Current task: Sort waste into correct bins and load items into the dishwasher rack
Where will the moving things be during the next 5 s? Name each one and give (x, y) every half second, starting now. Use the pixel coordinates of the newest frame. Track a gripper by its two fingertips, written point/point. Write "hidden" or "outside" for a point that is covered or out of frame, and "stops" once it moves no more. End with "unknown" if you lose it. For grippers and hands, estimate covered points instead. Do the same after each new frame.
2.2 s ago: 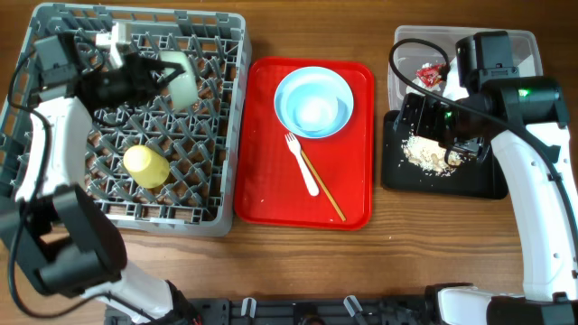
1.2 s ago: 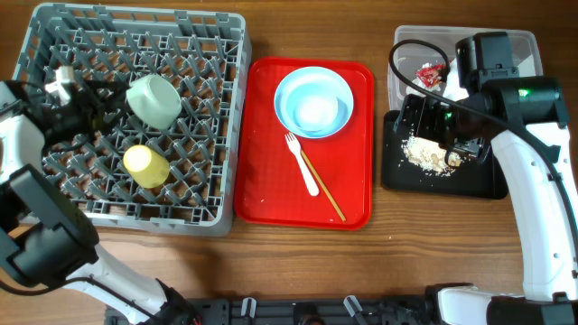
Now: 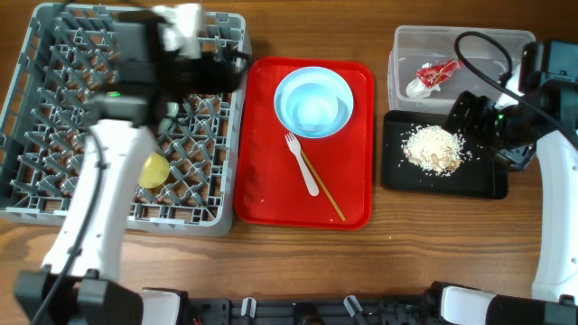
light blue bowl: (312, 107) (312, 107) (312, 107) (304, 104) (294, 92) (288, 76) (251, 56) (213, 46) (204, 49) (202, 53) (193, 59)
robot's left gripper: (215, 58)/(253, 60) (306, 85)/(340, 101) (305, 107)/(324, 116) (307, 116)/(320, 122) (314, 113)/(314, 113) (318, 83)/(318, 83) (248, 43)/(248, 43) (222, 34)/(222, 34) (214, 38)/(214, 38) (214, 39)/(214, 39) (186, 47)/(189, 38)

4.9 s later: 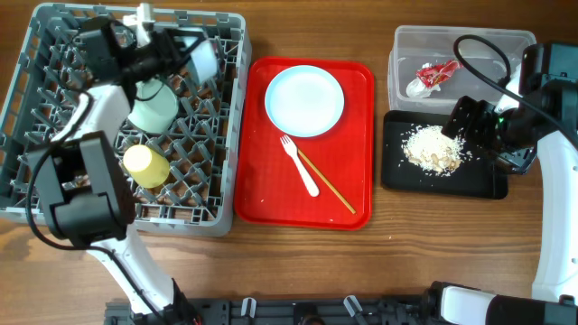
light blue bowl: (199, 56) (170, 70) stops
robot's left gripper: (197, 45)/(201, 37) (158, 52)/(161, 38) (127, 37)/(133, 18) (174, 61)/(200, 42) (248, 104)/(292, 104) (275, 153)/(317, 149) (265, 166)/(302, 160) (265, 165)/(299, 160) (269, 163)/(292, 160) (272, 161)/(294, 156) (268, 162)/(289, 157)

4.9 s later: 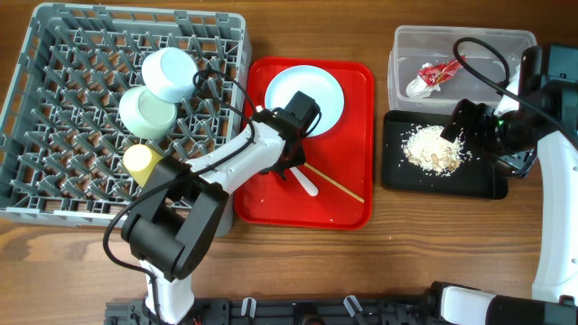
white plastic fork: (294, 170) (293, 168) (285, 166) (284, 166) (284, 167) (283, 166) (278, 163) (273, 160) (263, 154) (235, 139) (221, 131)
robot's left gripper: (268, 162)/(289, 157) (267, 162)/(288, 157) (272, 154)/(281, 152) (273, 154)/(280, 152) (273, 152)/(280, 150) (278, 153)/(281, 152) (281, 150)/(281, 150) (279, 147)/(279, 147) (248, 124)/(248, 124) (217, 108)/(217, 108) (208, 100)/(232, 111)

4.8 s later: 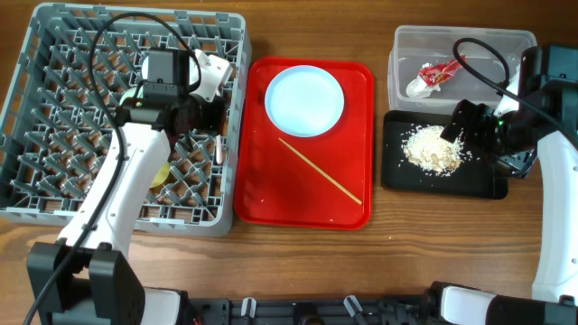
wooden chopstick: (320, 171) (320, 171) (320, 171) (320, 171) (320, 171) (320, 171) (320, 171) (316, 174) (312, 177) (301, 172) (285, 160)
robot's left gripper: (220, 106)/(221, 106) (222, 99)/(245, 107) (295, 142)/(322, 139) (308, 169)/(331, 162) (298, 172)/(318, 166) (284, 183)/(304, 178) (301, 159)/(322, 155) (300, 173)/(318, 170) (306, 173)/(311, 172) (307, 172)/(308, 172) (292, 163)/(292, 163)

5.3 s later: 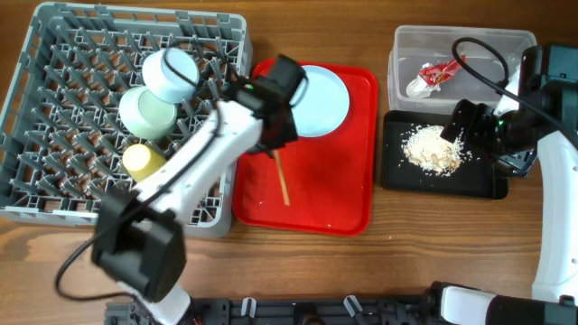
light blue plate: (310, 101) (310, 101) (310, 101) (310, 101) (310, 101) (310, 101) (295, 112) (294, 119) (298, 121) (297, 119) (294, 117)
wooden chopstick: (275, 153) (248, 145) (215, 144) (214, 147) stops
robot's left gripper: (272, 138)/(272, 138) (214, 108)/(214, 108) (209, 104)/(222, 107) (256, 78)/(273, 84) (322, 114)/(338, 125) (317, 134)/(323, 138) (320, 139)/(320, 139) (325, 105)/(325, 105) (306, 89)/(319, 95) (324, 119)/(337, 127) (324, 134)/(335, 142)

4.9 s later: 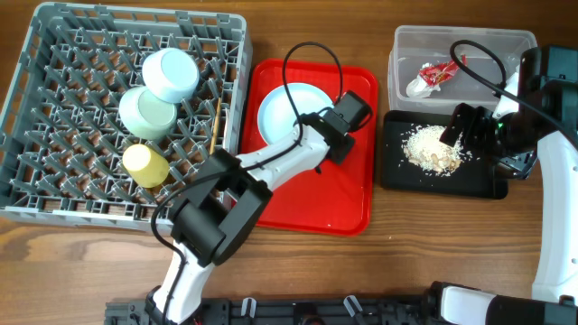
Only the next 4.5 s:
light blue plate: (296, 118) (288, 113) (285, 105) (281, 92) (262, 79) (244, 66) (234, 65) (230, 75) stops
robot's left gripper: (323, 134)/(336, 143) (318, 134)/(318, 134) (312, 132)/(312, 132) (320, 109)/(320, 109) (311, 78)/(311, 78) (268, 43)/(268, 43) (245, 48)/(246, 48) (214, 59)/(223, 54) (184, 67)/(210, 56) (160, 112)/(206, 100)
robot's right gripper: (442, 139)/(490, 161) (442, 139)/(490, 161) (442, 139)/(490, 161) (442, 139)/(490, 161) (442, 139)/(490, 161) (442, 139)/(490, 161) (442, 139)/(490, 161) (442, 139)/(490, 162) (433, 104)/(478, 124) (394, 75)/(441, 81)

